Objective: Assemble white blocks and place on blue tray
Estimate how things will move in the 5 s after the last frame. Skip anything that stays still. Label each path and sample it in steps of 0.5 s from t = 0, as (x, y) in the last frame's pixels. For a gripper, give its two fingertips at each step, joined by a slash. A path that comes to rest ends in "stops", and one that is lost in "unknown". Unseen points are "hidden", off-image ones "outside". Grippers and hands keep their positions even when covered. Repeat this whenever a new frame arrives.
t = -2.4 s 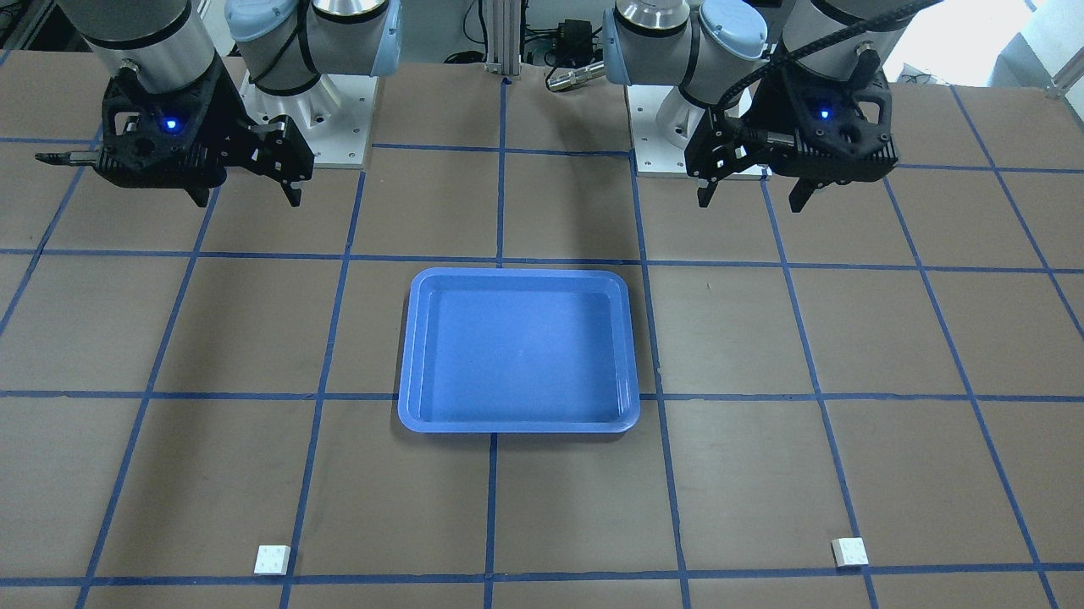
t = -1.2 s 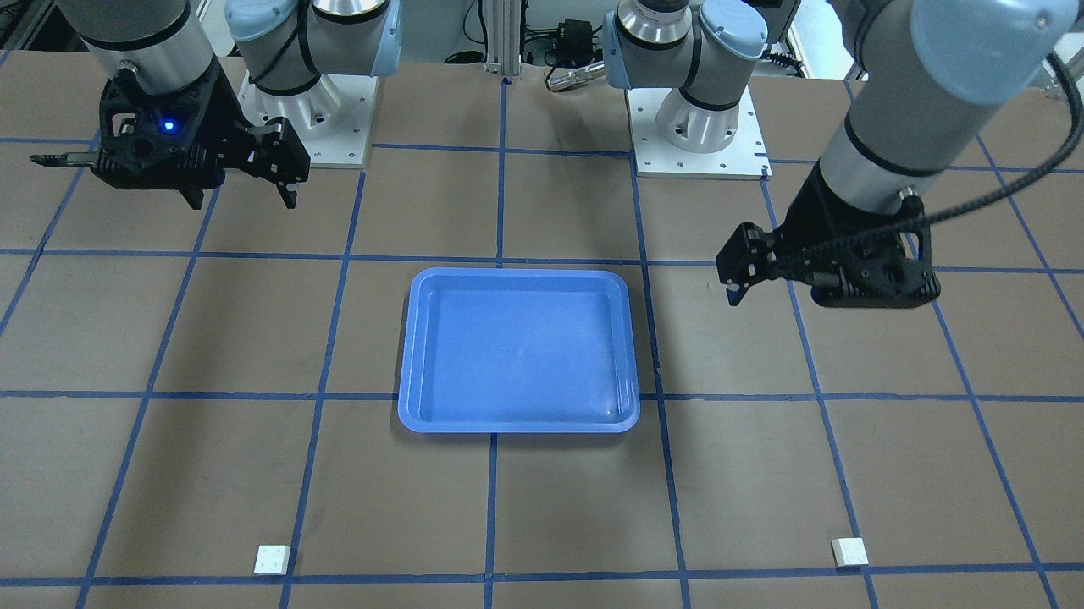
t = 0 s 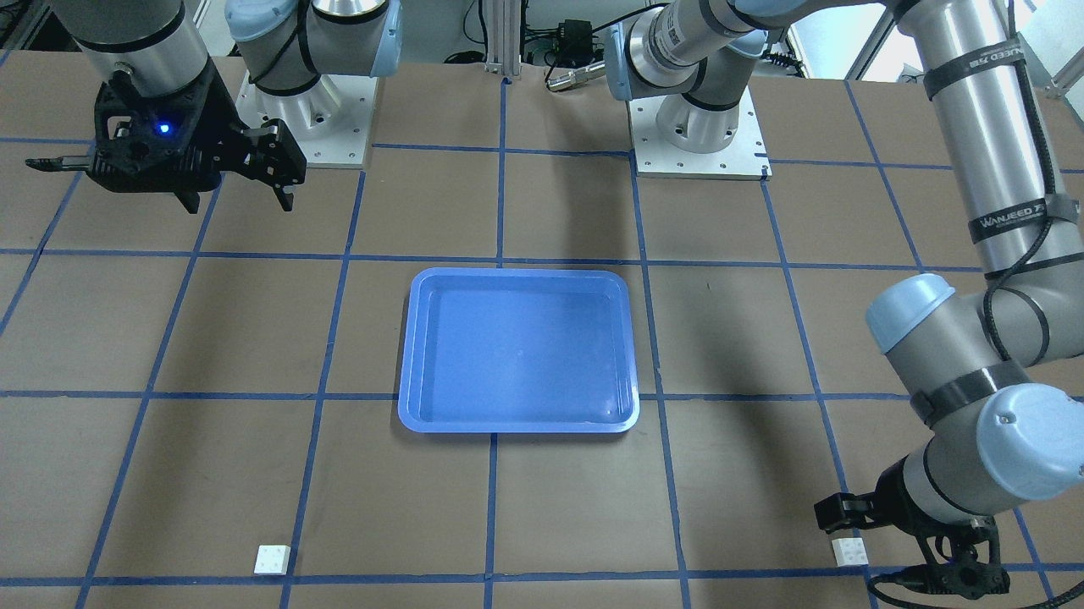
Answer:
white block: (850, 552) (850, 552) (850, 552) (850, 552) (850, 552) (850, 552) (816, 522) (747, 465) (629, 384) (578, 364) (532, 348)
robot's left gripper: (900, 524)/(828, 526) (895, 539)/(825, 538) (884, 546)/(817, 544) (890, 544)/(828, 543) (875, 545)/(825, 545) (857, 547)/(827, 546) (850, 537)/(826, 536) (760, 461)/(736, 457) (643, 388)/(618, 385) (545, 355)/(522, 353) (522, 337)/(500, 336)
robot's right gripper: (287, 208)/(201, 211) (238, 234)/(151, 258) (227, 308)/(155, 363) (179, 405)/(134, 482) (191, 446)/(158, 523) (209, 466)/(185, 542) (214, 495)/(193, 572) (239, 509)/(222, 584) (251, 517)/(237, 591) (257, 523)/(243, 598) (267, 522)/(254, 596)

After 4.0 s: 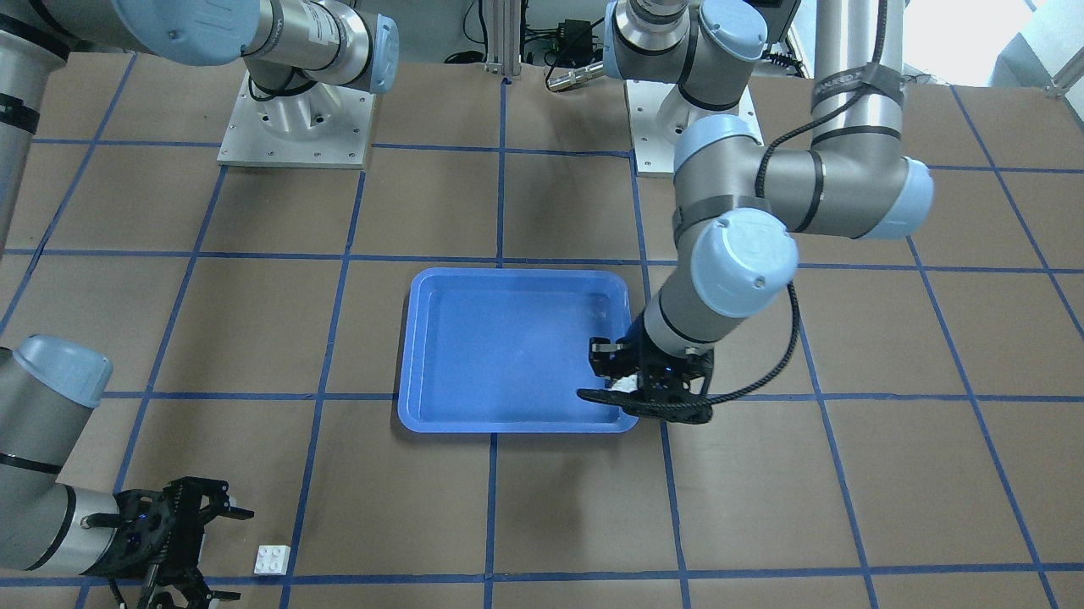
white block: (271, 558) (271, 558) (271, 558) (271, 558) (271, 557) (267, 550) (268, 513) (297, 442) (363, 354) (410, 329) (448, 339)
white block: (622, 379) (575, 363) (529, 347) stops
robot's left gripper: (634, 386)/(610, 382) (541, 353)/(518, 352) (522, 337)/(500, 336) (534, 343)/(512, 342) (545, 346)/(523, 346) (546, 345)/(523, 344) (552, 342)/(511, 341) (570, 345)/(520, 345) (568, 348)/(539, 348) (555, 353)/(547, 353) (553, 355)/(548, 355)
robot's right gripper: (251, 517)/(237, 592) (257, 523)/(243, 598) (268, 522)/(254, 596) (272, 529)/(261, 589) (270, 535)/(262, 580) (262, 536)/(258, 564) (254, 512)/(250, 542) (281, 415)/(278, 442) (351, 324)/(346, 346) (410, 307)/(407, 327) (452, 329)/(452, 348)

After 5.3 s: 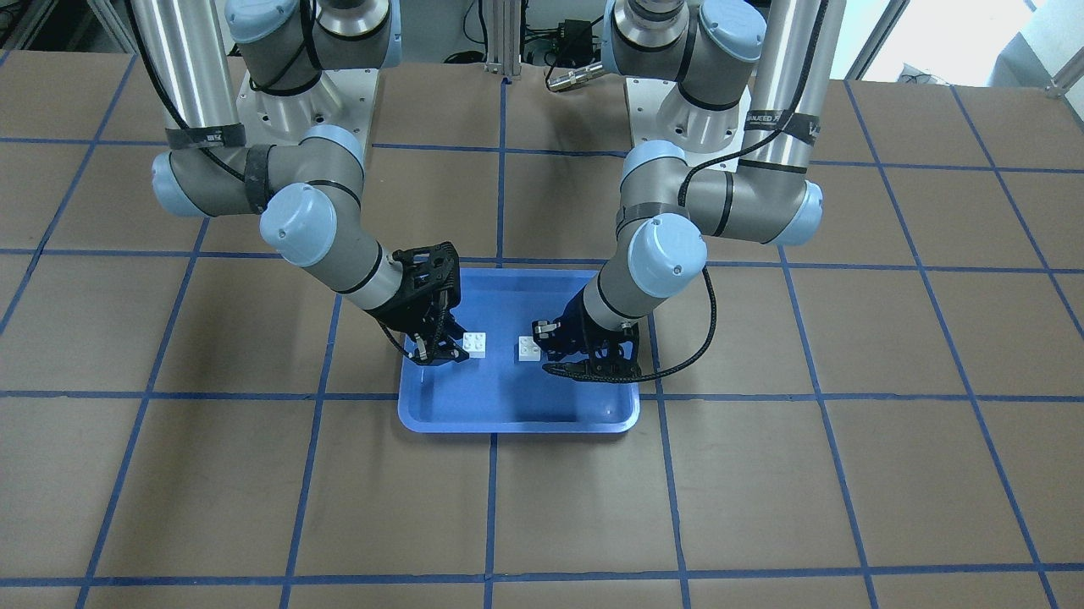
white block: (473, 345) (483, 347) (493, 349) (502, 350) stops
robot's left gripper: (552, 355)/(548, 355) (550, 354)/(546, 354) (547, 352)/(543, 352) (548, 349)/(544, 349) (548, 349)/(543, 349) (547, 350)/(543, 350) (547, 349)/(542, 349) (551, 351)/(546, 350) (592, 352)/(586, 352) (665, 306)/(657, 305) (713, 257)/(700, 255)
robot's right gripper: (463, 337)/(464, 356) (488, 345)/(490, 364) (491, 343)/(493, 362) (492, 343)/(493, 362) (493, 344)/(494, 364) (498, 341)/(499, 361) (497, 326)/(498, 371) (488, 327)/(467, 382) (455, 360)/(404, 404) (417, 360)/(348, 381) (345, 308)/(265, 309)

